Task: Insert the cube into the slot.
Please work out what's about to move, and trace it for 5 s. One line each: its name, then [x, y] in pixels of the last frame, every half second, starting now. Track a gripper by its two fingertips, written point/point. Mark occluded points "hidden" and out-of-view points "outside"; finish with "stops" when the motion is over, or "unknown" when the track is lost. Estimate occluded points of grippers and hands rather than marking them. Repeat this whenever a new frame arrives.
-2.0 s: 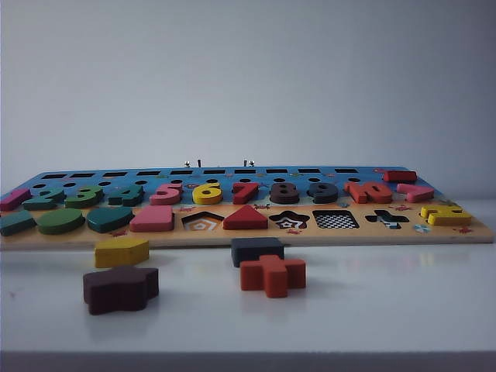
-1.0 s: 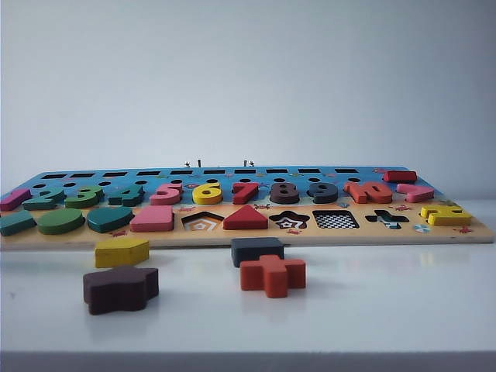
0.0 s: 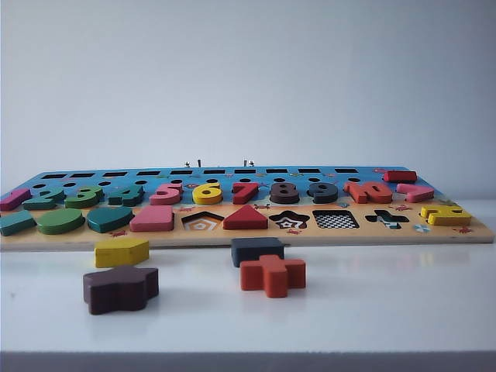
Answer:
robot's left gripper: outside [8, 87]/[8, 87] [32, 71]/[32, 71] [64, 22]/[64, 22] [68, 35]/[68, 35] [84, 10]/[84, 10] [86, 4]/[86, 4] stops
robot's right gripper: outside outside outside [484, 95]/[485, 95] [428, 71]/[429, 71] [319, 31]/[357, 61] [299, 117]/[324, 136] [287, 158]/[280, 142] [255, 196]/[256, 174] [247, 206]/[250, 182] [249, 237]/[251, 210]

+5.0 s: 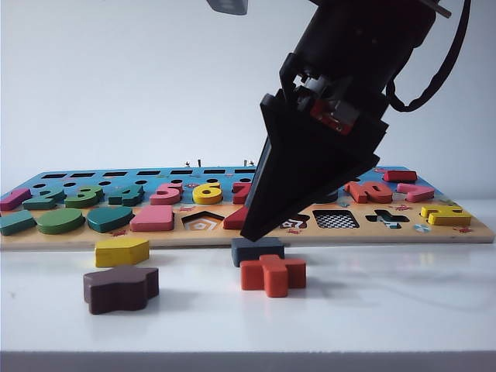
dark blue square block: [257, 252] [257, 252] [257, 252] [257, 252] [258, 252] [258, 250] [266, 147] [329, 141] [329, 148] [328, 158] [333, 181]
robot's left gripper: [86, 4]/[86, 4] [86, 4]/[86, 4] [86, 4]/[86, 4] [92, 1]/[92, 1] outside stops
robot's right gripper: [249, 237]/[251, 210] [251, 236]/[254, 214] [244, 251]/[246, 229] [246, 264]/[247, 240] [249, 261]/[249, 242] [251, 257]/[251, 241] [256, 156]/[258, 146] [324, 145]/[322, 133] [334, 165]/[330, 149] [330, 173]/[327, 157] [333, 190]/[328, 173]

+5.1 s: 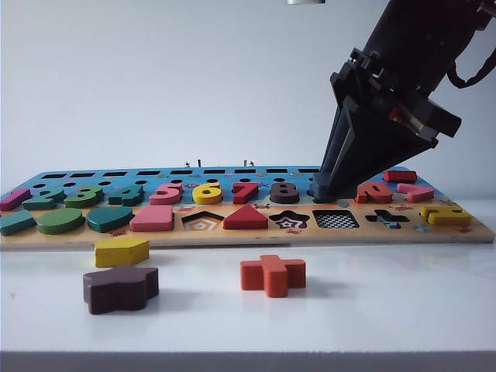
dark blue square block: [334, 186] [334, 193] [336, 198] [338, 205] [338, 210] [337, 212] stops
robot's right gripper: [332, 194]/[327, 176] [332, 201]/[327, 184] [334, 202]/[329, 185] [339, 214]/[333, 195] [336, 220]/[331, 201] [335, 220]/[330, 201] [334, 220]/[329, 201] [334, 220]/[329, 201] [334, 221]/[329, 200] [330, 220]/[325, 194] [318, 174]/[324, 154]

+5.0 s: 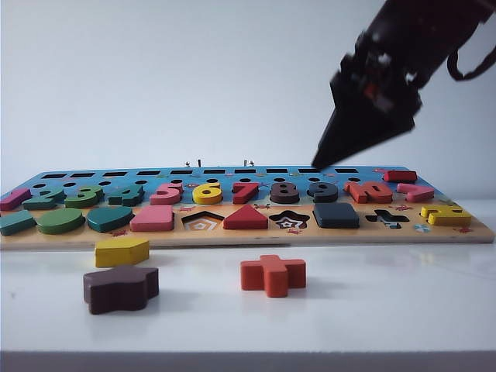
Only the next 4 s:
robot's left gripper: outside outside outside outside outside outside [21, 29]/[21, 29] outside outside
robot's right gripper: [317, 168]/[324, 149] [317, 81]/[344, 83] [380, 56]/[413, 65] [479, 62]/outside outside outside outside outside outside

